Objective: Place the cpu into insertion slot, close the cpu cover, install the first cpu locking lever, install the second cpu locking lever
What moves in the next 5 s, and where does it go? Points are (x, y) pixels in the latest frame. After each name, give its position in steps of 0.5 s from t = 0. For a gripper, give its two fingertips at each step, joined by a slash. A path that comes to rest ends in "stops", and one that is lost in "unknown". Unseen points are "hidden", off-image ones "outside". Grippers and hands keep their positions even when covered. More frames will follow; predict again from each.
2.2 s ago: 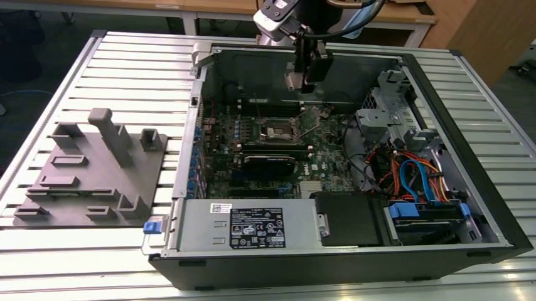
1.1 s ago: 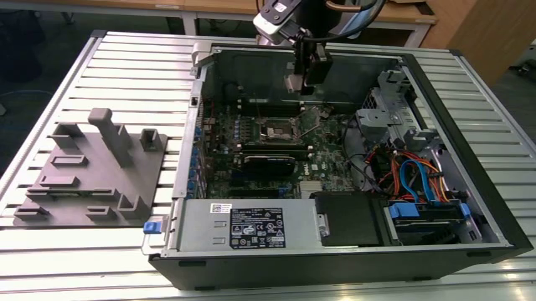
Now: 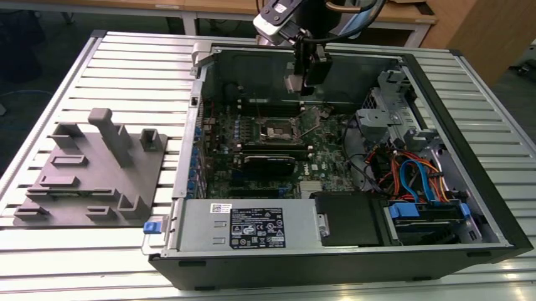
silver CPU chip: (296, 83) (296, 83) (296, 85) (296, 85) (296, 87) (296, 89) (295, 91) (295, 93) stops
gripper: (303, 100)/(298, 83) (303, 100)/(298, 83) (303, 101)/(297, 85) (302, 102)/(297, 86) (302, 104)/(297, 87) (302, 106)/(296, 89) (301, 108)/(296, 92) (300, 110)/(296, 94) stops

